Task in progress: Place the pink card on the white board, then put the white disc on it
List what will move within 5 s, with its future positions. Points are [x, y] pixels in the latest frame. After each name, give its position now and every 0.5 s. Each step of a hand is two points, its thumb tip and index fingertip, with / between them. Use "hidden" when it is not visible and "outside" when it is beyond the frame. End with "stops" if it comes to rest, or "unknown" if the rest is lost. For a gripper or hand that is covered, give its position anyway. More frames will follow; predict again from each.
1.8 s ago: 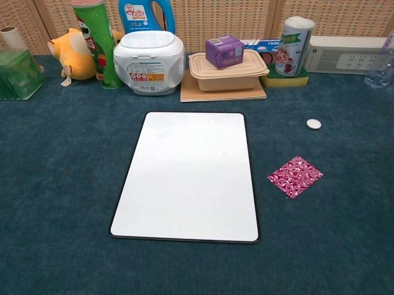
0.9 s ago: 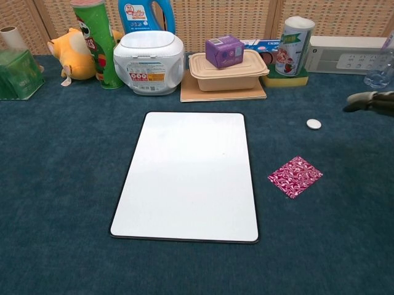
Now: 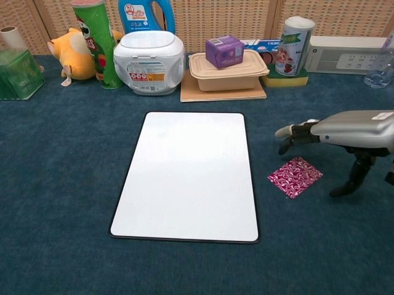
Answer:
pink patterned card: [295, 177] [295, 177] [295, 177] [295, 177] [295, 177] [299, 178] [276, 159] [217, 154] [196, 150] [179, 147] [179, 147]
silver robot hand: [331, 194]/[280, 153] [319, 192]/[275, 155] [318, 194]/[279, 161] [314, 194]/[278, 164] [310, 190]/[278, 165] [310, 189]/[283, 165] [288, 170]/[261, 146] [228, 163]/[204, 143] [220, 159]/[191, 121] [230, 150]/[199, 103] [299, 127]/[282, 104]

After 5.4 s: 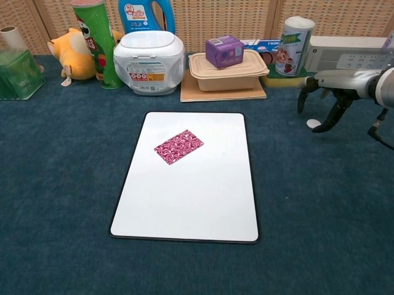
white disc: [314, 124] [314, 124] [314, 124] [314, 124] [310, 123] [279, 118] [227, 124] [193, 136] [176, 138] [167, 137] [166, 138]
silver robot hand: [313, 130]/[300, 112] [316, 132]/[305, 116] [316, 133]/[308, 118] [313, 133]/[307, 118] [308, 130]/[305, 118] [278, 127]/[274, 113] [226, 133]/[223, 118] [191, 145]/[190, 130] [173, 147]/[174, 132] [163, 145]/[165, 131] [163, 143]/[164, 128]

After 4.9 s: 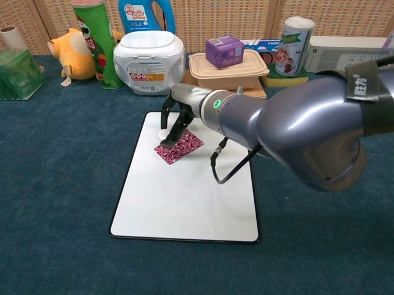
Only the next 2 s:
white disc: [166, 135] [166, 143] stops
silver robot hand: [161, 144]/[164, 128] [167, 137]/[164, 119] [201, 121]/[191, 84] [258, 110]/[241, 52] outside

